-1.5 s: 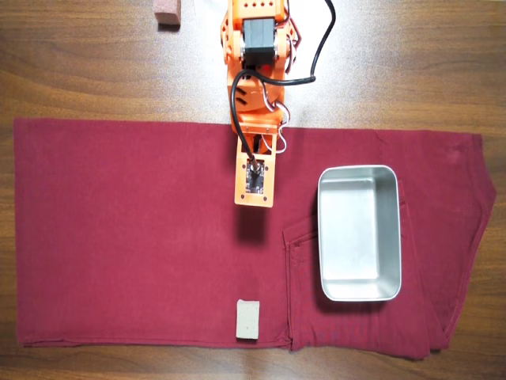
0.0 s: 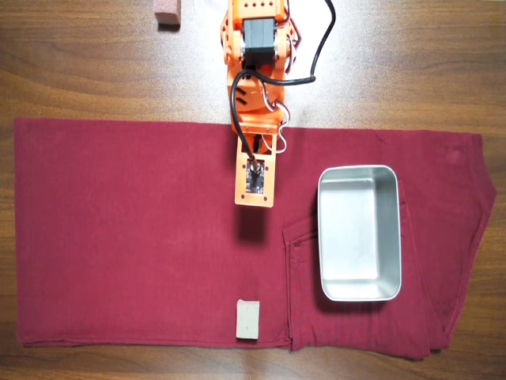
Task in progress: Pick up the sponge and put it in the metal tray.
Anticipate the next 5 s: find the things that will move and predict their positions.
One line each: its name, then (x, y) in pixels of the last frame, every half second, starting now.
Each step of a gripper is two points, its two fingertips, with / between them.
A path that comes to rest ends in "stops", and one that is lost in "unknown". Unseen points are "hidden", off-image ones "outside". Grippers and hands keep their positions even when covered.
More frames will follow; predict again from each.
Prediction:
orange gripper: (251, 176)/(258, 176) (229, 249)/(239, 250) (216, 312)/(235, 313) (226, 322)/(263, 323) (231, 320)/(257, 321) (237, 320)/(256, 321) (239, 323)/(267, 324) (233, 320)/(266, 321) (231, 316)/(256, 317) (289, 277)/(311, 274) (359, 228)/(381, 220)

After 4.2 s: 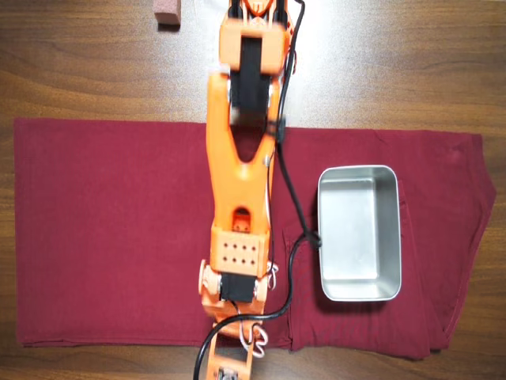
orange gripper: (232, 316)/(253, 317) (327, 251)/(349, 246) (346, 234)/(370, 227) (315, 249)/(340, 243) (280, 249)/(303, 246) (244, 196)/(251, 197) (247, 175)/(253, 176) stops

